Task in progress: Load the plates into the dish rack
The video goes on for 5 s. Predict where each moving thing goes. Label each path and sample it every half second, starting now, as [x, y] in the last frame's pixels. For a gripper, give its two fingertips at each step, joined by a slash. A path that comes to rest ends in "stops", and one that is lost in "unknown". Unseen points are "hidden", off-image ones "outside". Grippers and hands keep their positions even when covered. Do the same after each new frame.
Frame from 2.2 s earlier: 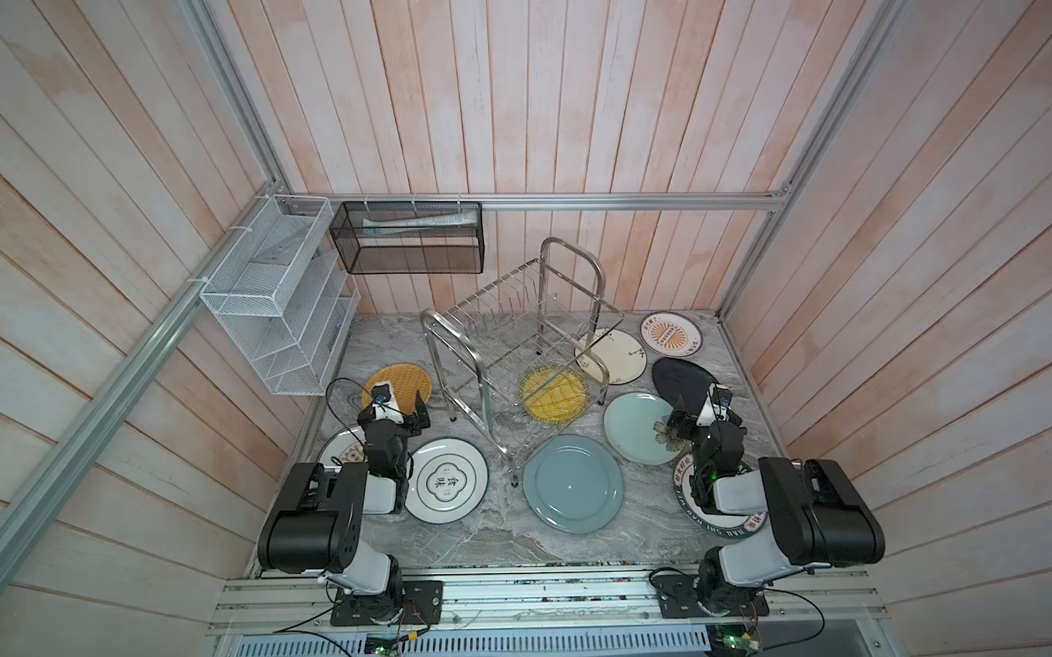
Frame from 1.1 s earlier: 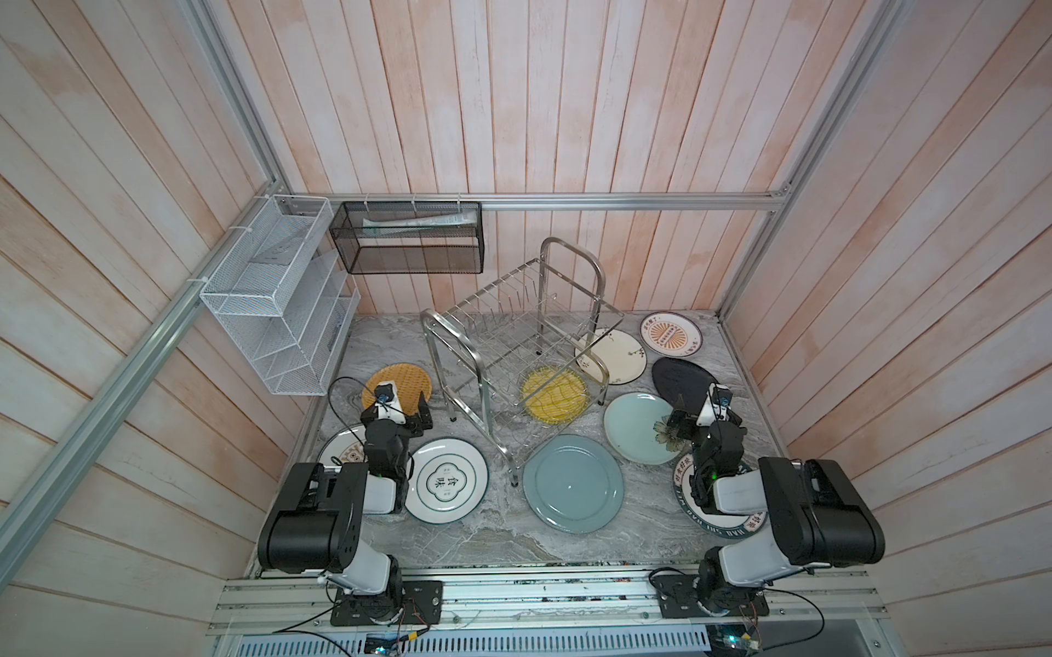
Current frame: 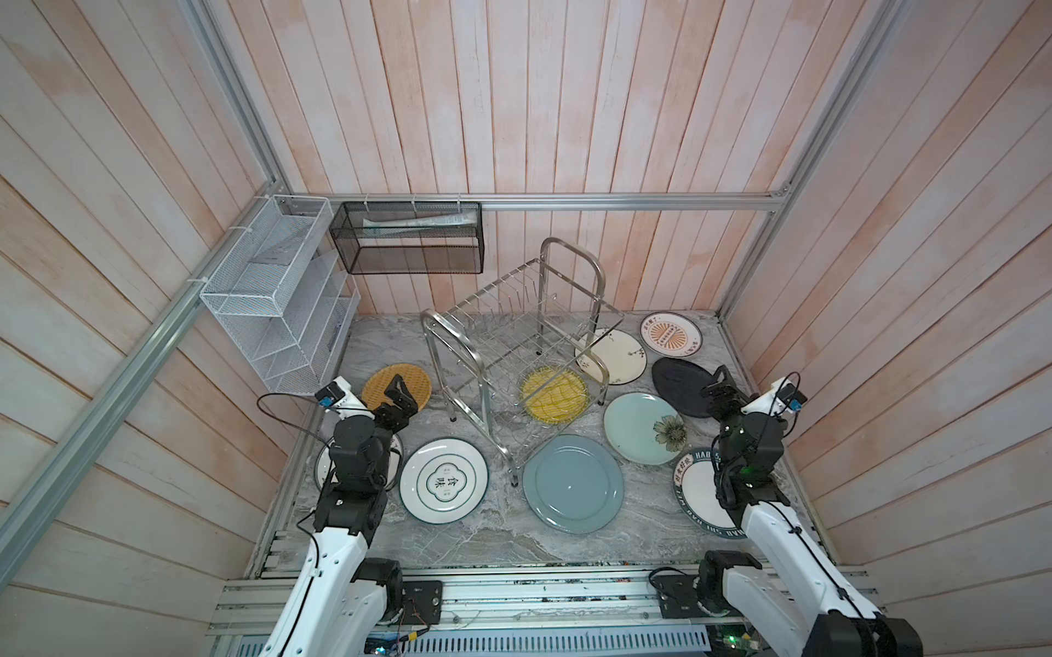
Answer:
white plate with orange sunburst: [671, 333] [671, 333] [671, 333] [671, 333] [666, 332] [666, 328] [684, 324] [697, 323] [693, 329] [680, 337] [668, 343]
robot's left gripper: [365, 400]/[400, 377] [414, 434]/[441, 415] [427, 424]/[456, 415] [427, 419]/[455, 412] [431, 421]/[458, 418] [407, 412]/[439, 407] [398, 412]/[431, 403] [406, 405]/[437, 397] [457, 426]/[485, 422] [462, 440]/[495, 426] [444, 417]/[474, 399]
robot's right gripper: [723, 367]/[753, 394] [723, 383]/[740, 413] [711, 331]/[726, 355] [699, 327]/[711, 345] [685, 333]/[693, 343] [683, 341]/[684, 343] [702, 351]/[702, 352] [719, 343]/[719, 344] [713, 349]/[713, 350] [706, 357]/[706, 359] [695, 363]/[695, 365]

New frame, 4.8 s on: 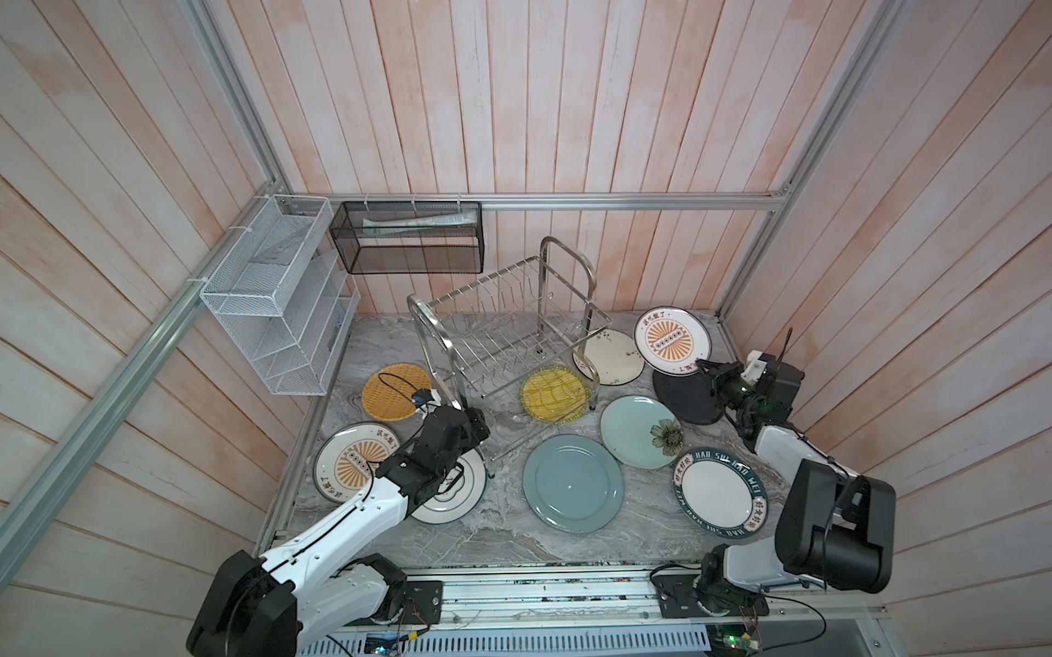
white plate with orange sunburst: [672, 340] [666, 347] [662, 354] [647, 366] [603, 395] [593, 402] [589, 402] [571, 416] [531, 413] [495, 377] [478, 351]
robot's left gripper: [450, 431]/[481, 412] [447, 394]/[477, 378] [448, 373]/[479, 357] [462, 390]/[492, 383] [545, 425]/[571, 420] [557, 410]/[571, 403] [558, 404]/[559, 403] [542, 420]/[543, 419] [490, 424]/[491, 424] [458, 389]/[460, 389] [442, 364]/[444, 364]
robot's right gripper: [698, 362]/[698, 363] [691, 368]/[691, 369] [690, 372]/[690, 374] [682, 381]/[683, 383] [634, 408]/[635, 409] [627, 414]/[628, 416] [624, 413]/[625, 414] [624, 378]/[639, 393] [602, 367]/[632, 369] [581, 346]/[605, 337] [577, 331]/[587, 326]

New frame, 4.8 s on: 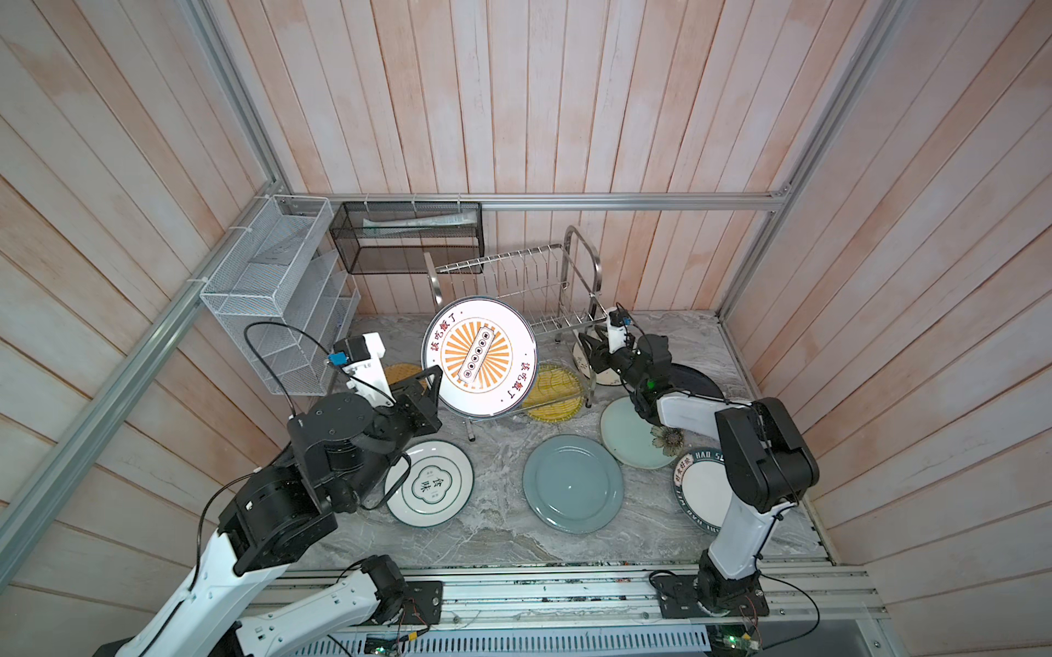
white plate with orange sunburst: [478, 356] [478, 344] [492, 312] [501, 284] [501, 262] [489, 246] [479, 252] hidden hidden hidden hidden
robot's left gripper: [440, 370]/[441, 370] [436, 359]/[438, 359] [451, 324]/[453, 324] [471, 296]/[473, 296] [473, 274]/[476, 273] [455, 242]/[457, 242] [450, 252]/[453, 252] stops
robot's right gripper: [578, 335]/[593, 328] [583, 330]/[586, 328] [598, 337]/[603, 336] [602, 340]/[607, 341] [585, 346]/[609, 348] [589, 347]/[623, 346] [609, 360]/[648, 360] [602, 371]/[640, 369] [595, 376]/[632, 373] stops

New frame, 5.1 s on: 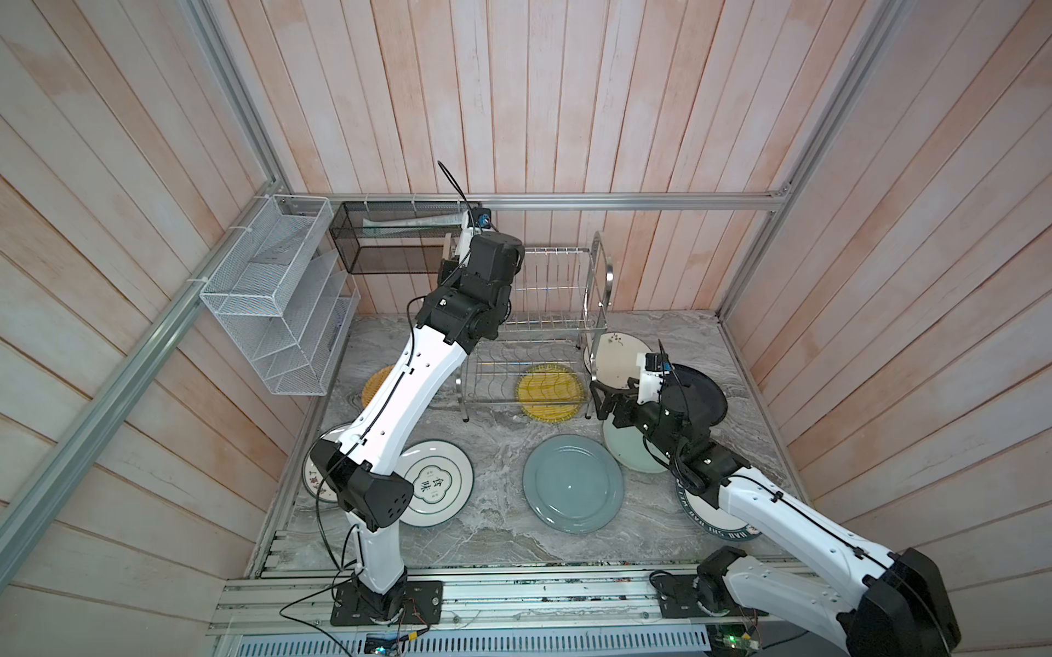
robot's left gripper: [455, 261]/[457, 261] [458, 267]/[460, 267] [458, 269]/[462, 269] [470, 267]/[479, 267] [460, 264]/[471, 265] [447, 264]/[462, 264] [445, 266]/[461, 266] [454, 264]/[462, 265] [457, 263]/[464, 264] [452, 261]/[471, 264] [440, 251]/[474, 254]

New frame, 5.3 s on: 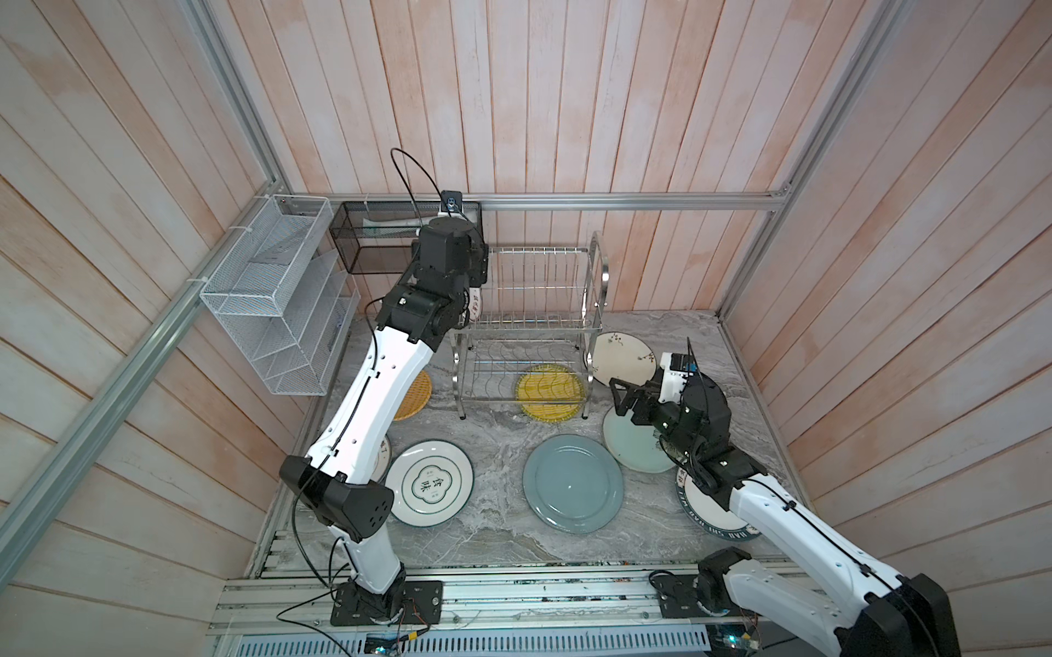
robot's left gripper: [430, 243]/[472, 246] [423, 279]/[476, 283] [484, 370]/[517, 380] [502, 396]/[527, 407] [505, 396]/[529, 408] [505, 396]/[529, 409] [504, 395]/[528, 408] [501, 393]/[525, 406] [499, 391]/[524, 404] [493, 393]/[519, 401] [502, 405]/[525, 409]
robot's right gripper: [612, 380]/[646, 384] [662, 357]/[694, 372] [720, 377]/[739, 407] [716, 390]/[733, 415] [712, 385]/[725, 405] [710, 391]/[719, 405] [701, 396]/[706, 405] [695, 405]/[696, 407] [695, 412]/[696, 415] [711, 399]/[711, 401] [700, 402]/[701, 404]

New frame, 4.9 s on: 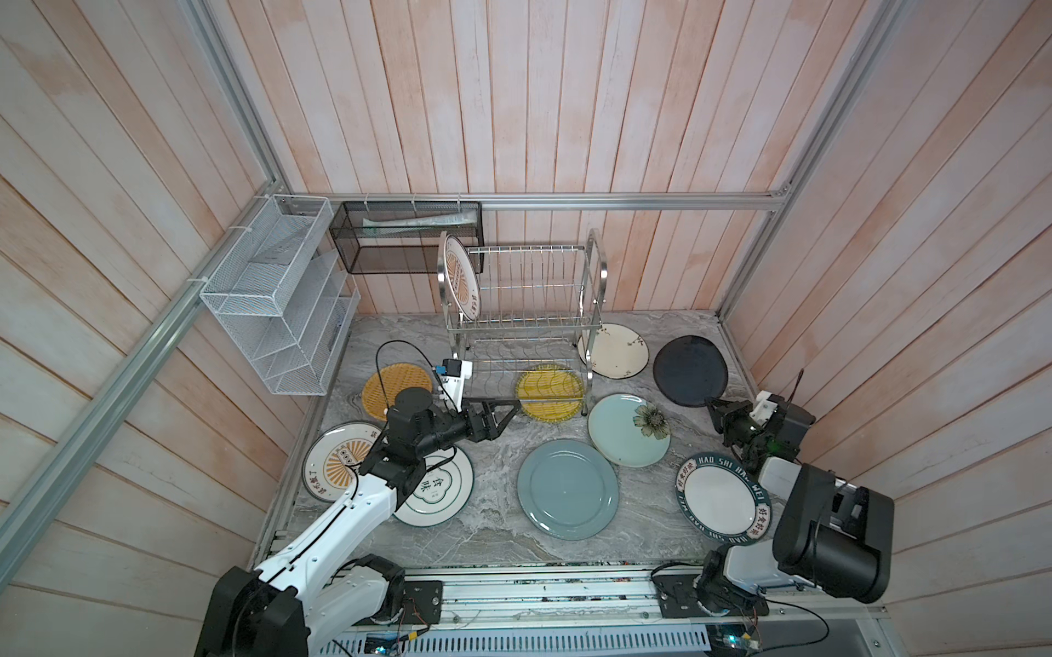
black plate: [690, 371] [654, 394] [625, 406] [600, 415] [598, 413] [592, 405] [569, 358] [542, 305] [504, 248] [483, 260] hidden
robot's left gripper: [497, 401]/[520, 405] [534, 426]/[557, 434] [563, 439]/[586, 446] [570, 428]/[587, 427] [570, 422]/[572, 421] [565, 426]/[566, 426] [537, 440]/[540, 440] [501, 309]/[504, 309] [473, 236]/[476, 236] [457, 238]/[459, 239] [464, 246]/[467, 247]
robot's right gripper: [707, 399]/[707, 401] [677, 421]/[677, 423] [653, 431]/[653, 433] [629, 438]/[630, 440] [627, 436]/[627, 438] [626, 418]/[631, 430] [626, 377]/[642, 394] [624, 378]/[640, 393] [600, 392]/[617, 400] [594, 395]/[610, 402] [594, 398]/[610, 405]

